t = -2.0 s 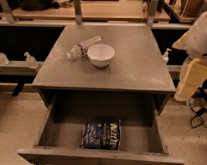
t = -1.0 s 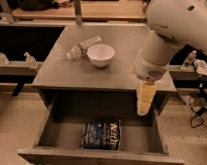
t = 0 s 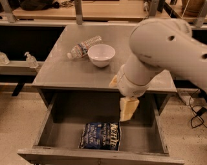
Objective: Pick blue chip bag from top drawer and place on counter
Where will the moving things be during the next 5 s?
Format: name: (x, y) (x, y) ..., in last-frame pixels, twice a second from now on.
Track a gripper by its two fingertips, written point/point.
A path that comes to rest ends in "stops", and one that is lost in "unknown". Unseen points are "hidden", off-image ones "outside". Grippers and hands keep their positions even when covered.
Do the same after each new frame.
robot gripper: (110, 85)/(124, 120) (104, 106)/(110, 120) (102, 116)/(105, 123) (101, 121)/(105, 128) (98, 123)/(105, 132) (95, 126)/(104, 137) (92, 125)/(105, 140) (90, 124)/(106, 142) (88, 123)/(108, 144) (88, 123)/(108, 145) (91, 125)/(106, 142)

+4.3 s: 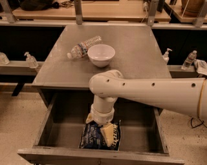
blue chip bag: (101, 136) (101, 136) (101, 137) (102, 131) (107, 124) (111, 116) (114, 108) (119, 98) (128, 84) (133, 72) (136, 63)
robot gripper: (87, 122)/(109, 146) (90, 125)/(107, 143) (93, 127)/(104, 140) (96, 121)/(103, 132) (102, 112)/(109, 124) (105, 104)/(113, 117) (108, 96)/(117, 109) (114, 86)/(122, 100) (124, 74)/(132, 86) (129, 62)/(137, 73) (132, 53)/(140, 64)

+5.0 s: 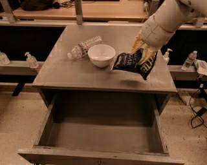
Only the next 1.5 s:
blue chip bag: (136, 63) (132, 65) (127, 67) (124, 69)
robot gripper: (132, 53)/(140, 64) (127, 47)/(146, 66) (122, 41)/(151, 69) (118, 37)/(154, 71)

